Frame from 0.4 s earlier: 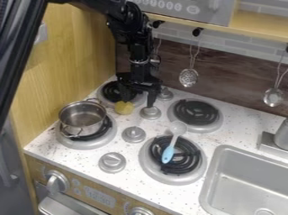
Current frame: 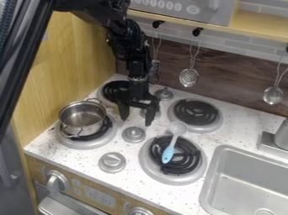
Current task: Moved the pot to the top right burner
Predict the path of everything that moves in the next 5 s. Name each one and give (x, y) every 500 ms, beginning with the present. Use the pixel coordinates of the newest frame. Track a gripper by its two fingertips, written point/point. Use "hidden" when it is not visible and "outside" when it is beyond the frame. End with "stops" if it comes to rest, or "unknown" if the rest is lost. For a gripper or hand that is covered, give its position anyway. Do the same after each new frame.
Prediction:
small silver pot: (82, 118) (82, 118) (82, 118) (82, 118) (82, 119) (82, 120) (108, 115) (148, 102) (181, 99) (191, 100) (193, 104)
black robot gripper: (124, 120)/(148, 126) (111, 114)/(135, 120) (97, 108)/(121, 115) (86, 118)/(109, 127) (87, 126)/(104, 134) (98, 127)/(104, 132) (124, 123)/(129, 127) (162, 115)/(167, 118) (194, 112)/(199, 116) (202, 113)/(207, 117) (203, 114)/(211, 120)

